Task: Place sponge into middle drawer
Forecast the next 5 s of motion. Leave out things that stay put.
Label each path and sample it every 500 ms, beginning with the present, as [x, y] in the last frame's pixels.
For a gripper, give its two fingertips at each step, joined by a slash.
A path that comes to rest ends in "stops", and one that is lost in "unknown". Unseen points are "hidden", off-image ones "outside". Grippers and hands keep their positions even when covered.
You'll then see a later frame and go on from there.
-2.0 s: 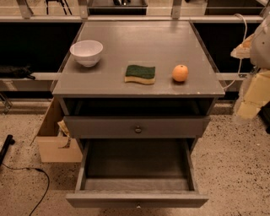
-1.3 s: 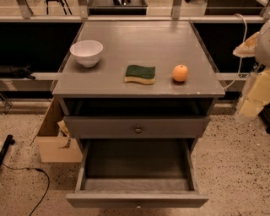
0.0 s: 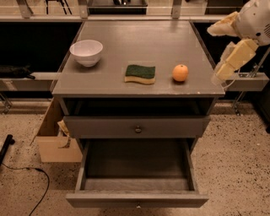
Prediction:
gripper: [215, 82]/[208, 30] [216, 83]/[219, 27] [212, 71]/[233, 15] [211, 49]/[246, 2] [215, 36]/[252, 0] [210, 35]/[244, 0] [188, 41]/[213, 0] [171, 57]/[193, 9] [162, 76]/[178, 28] [153, 74]/[169, 28] [149, 69]/[163, 24]

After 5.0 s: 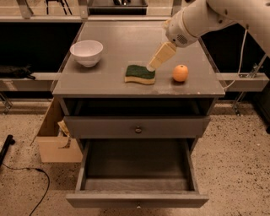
green and yellow sponge: [140, 75] [140, 75] [140, 75] [140, 75] [140, 75] [140, 75] [140, 75] [140, 74] [140, 71] [141, 69] [141, 68]
gripper: [149, 69]/[163, 24] [157, 79]/[171, 38] [158, 95]/[172, 56] [156, 87]/[170, 47] [153, 79]/[167, 40] [150, 80]/[163, 42] [144, 82]/[155, 47] [145, 81]/[154, 49] [144, 77]/[150, 56] [144, 75]/[147, 60] [144, 73]/[147, 61]

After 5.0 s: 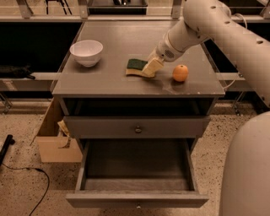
green and yellow sponge: [141, 68] [143, 65] [148, 55] [156, 49] [165, 49] [170, 53] [171, 62] [174, 85] [172, 110] [170, 117] [168, 134]
gripper: [144, 73]/[147, 61] [146, 69]/[149, 58] [151, 57]/[152, 48] [159, 51]/[160, 42] [168, 51]/[169, 43] [174, 55]/[175, 46] [175, 65]/[177, 55] [178, 88]/[180, 79] [176, 113]/[179, 104] [174, 120]/[177, 111] [172, 138]/[175, 129]

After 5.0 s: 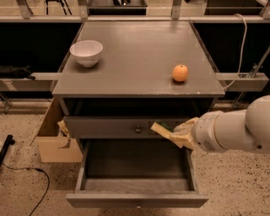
green and yellow sponge: [168, 134] [161, 147] [161, 157] [163, 164] [159, 162] [153, 159] [151, 157] [154, 163] [155, 166] [152, 170] [149, 174]
gripper: [172, 138]/[175, 129] [165, 150]/[167, 142] [164, 160]/[167, 152] [166, 167]/[168, 159] [161, 164]/[163, 157] [155, 161]/[158, 155] [153, 159]/[156, 153] [155, 165]/[157, 159] [156, 168]/[159, 162] [153, 172]/[156, 166] [150, 176]/[153, 170]

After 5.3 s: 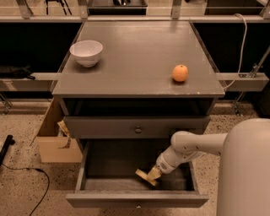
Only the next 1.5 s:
gripper: [148, 178]/[151, 173] [148, 178]/[151, 173] [147, 180]/[152, 170] [145, 182]/[153, 167]

